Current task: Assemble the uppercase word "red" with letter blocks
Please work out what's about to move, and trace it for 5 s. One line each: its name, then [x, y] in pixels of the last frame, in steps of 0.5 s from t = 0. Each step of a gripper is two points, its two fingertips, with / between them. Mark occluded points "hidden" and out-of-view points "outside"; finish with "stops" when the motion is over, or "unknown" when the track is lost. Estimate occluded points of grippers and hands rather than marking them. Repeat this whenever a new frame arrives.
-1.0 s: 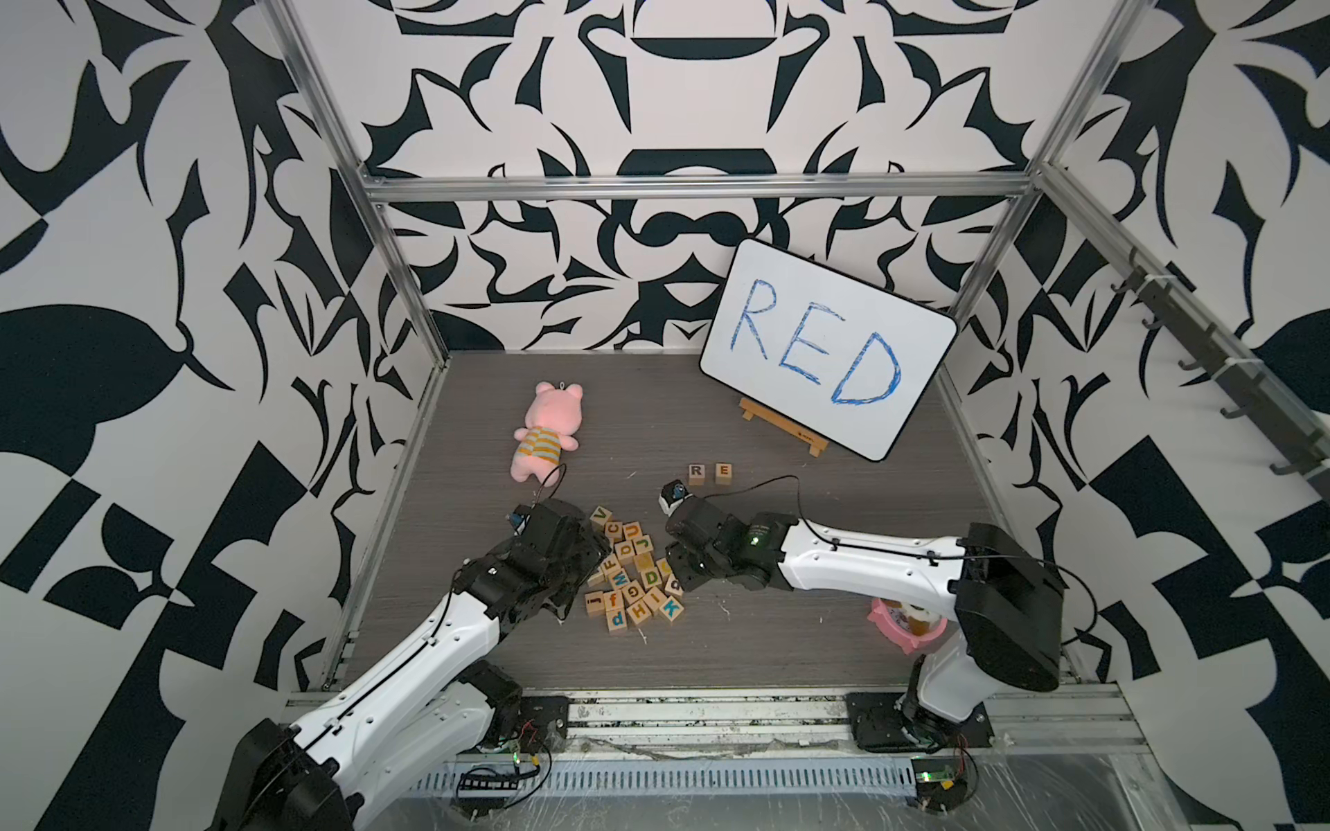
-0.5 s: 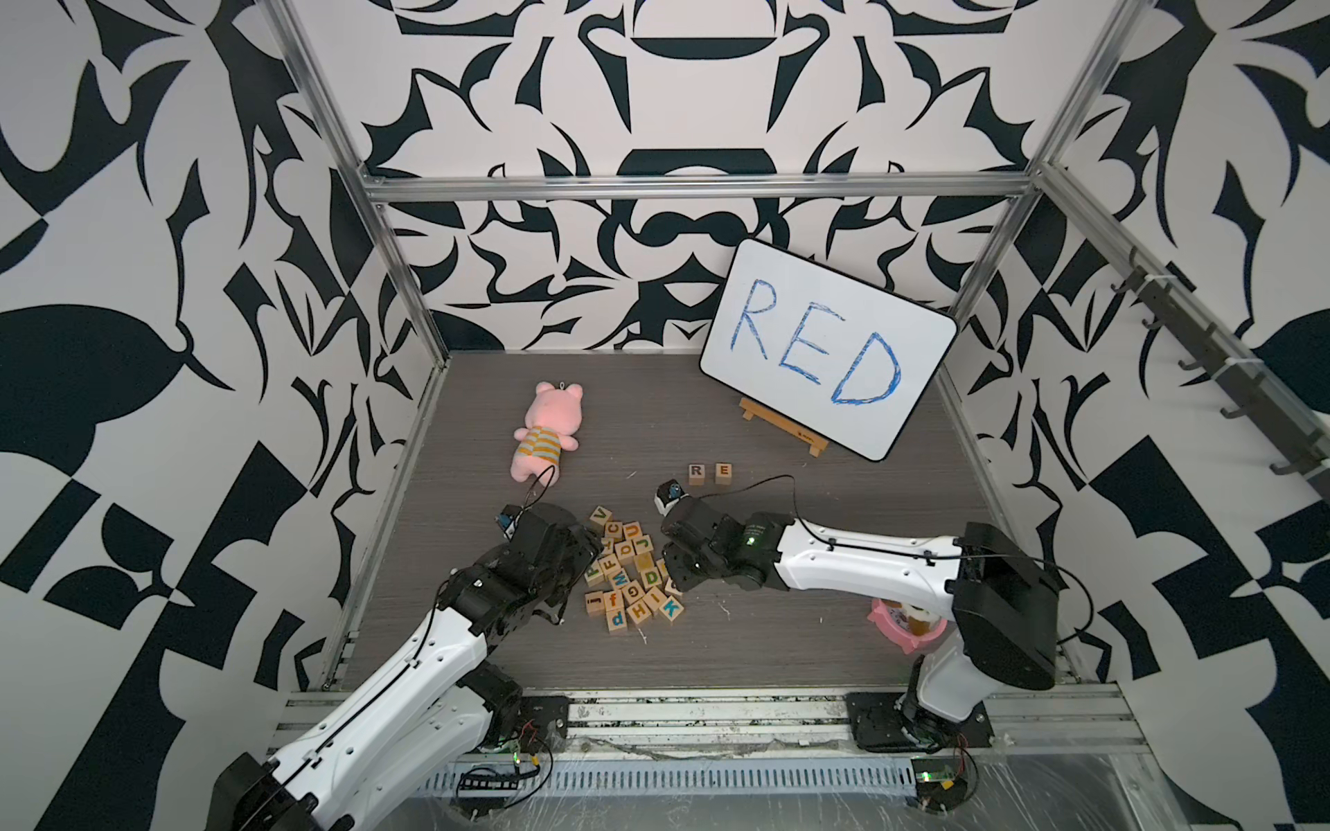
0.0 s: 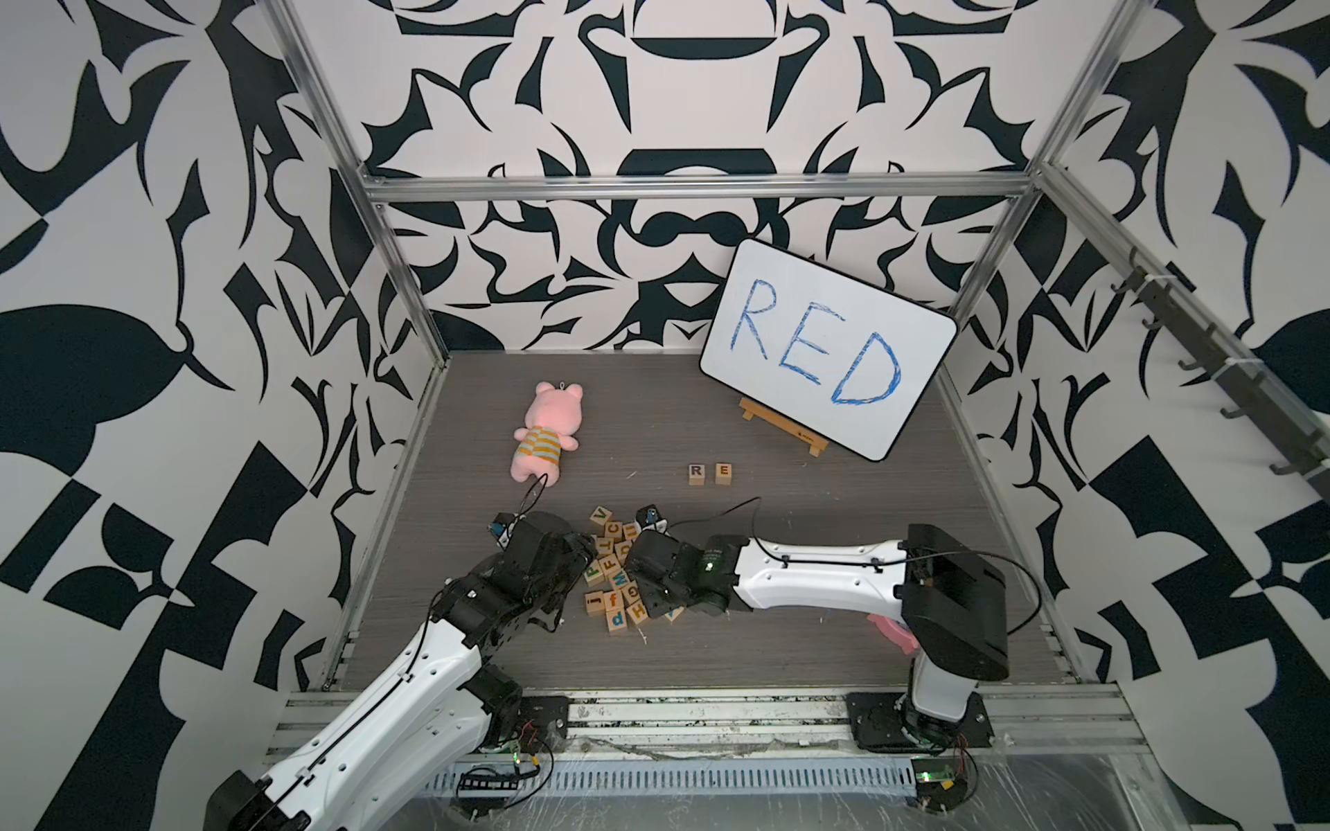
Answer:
robot's left gripper: [572, 571]/[591, 540] [571, 571]/[590, 539] [568, 573]/[586, 542] [565, 577]/[584, 545] [562, 580]/[581, 548] [557, 584]/[576, 551] [558, 582]/[580, 549] [576, 560]/[602, 528] [593, 549]/[622, 520] [596, 551]/[629, 520] [576, 537]/[613, 505]
robot's right gripper: [640, 582]/[660, 575] [635, 577]/[652, 572] [639, 579]/[656, 575] [636, 582]/[653, 578] [631, 578]/[646, 575] [632, 572]/[646, 569] [660, 531]/[675, 529] [767, 471]/[780, 473] [752, 478]/[764, 480] [742, 469]/[758, 471] [738, 458]/[769, 461]

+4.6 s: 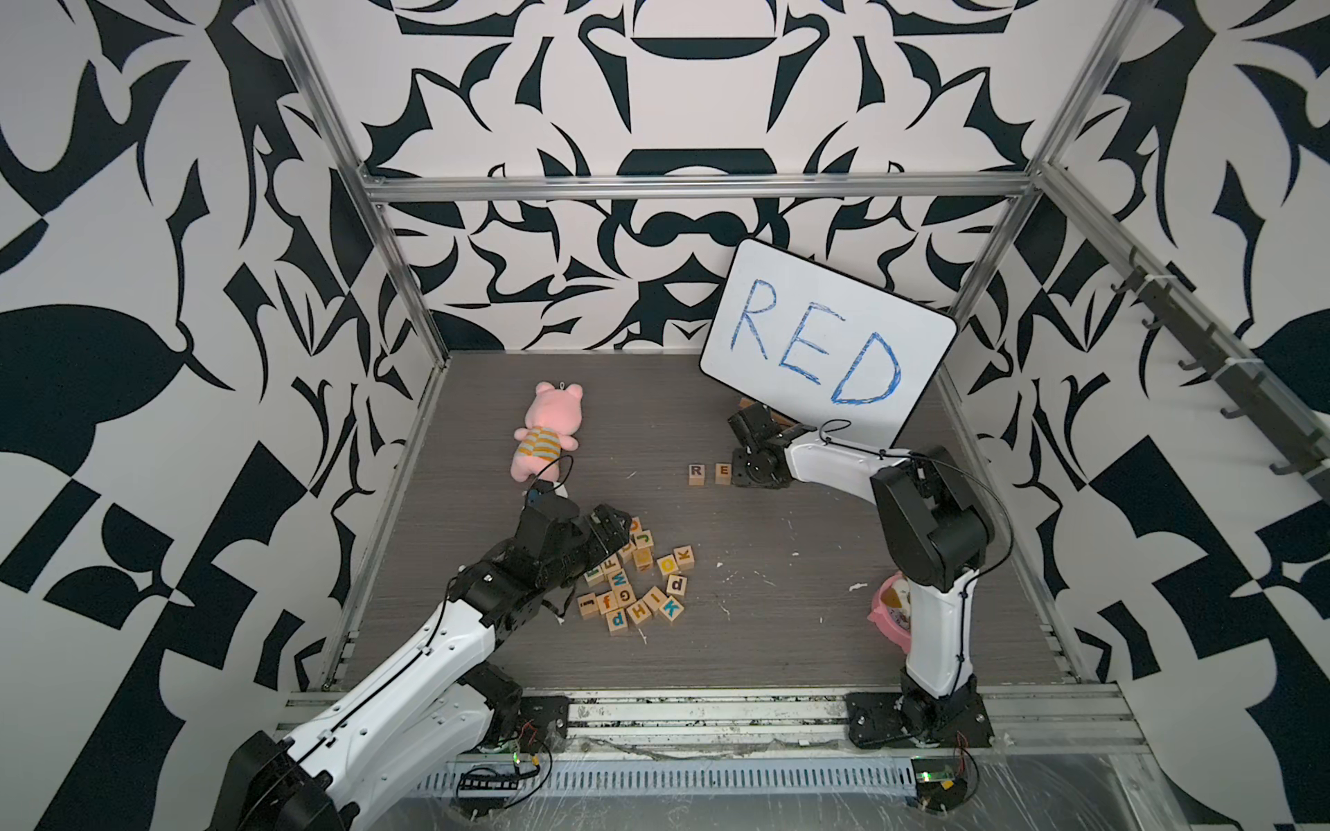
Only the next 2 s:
robot's left gripper: [594, 550]/[629, 517] [564, 530]/[603, 499] [465, 486]/[514, 455] stops
robot's right gripper: [741, 469]/[759, 471] [743, 449]/[775, 452] [821, 457]/[879, 458] [854, 474]/[910, 480] [845, 479]/[897, 484]

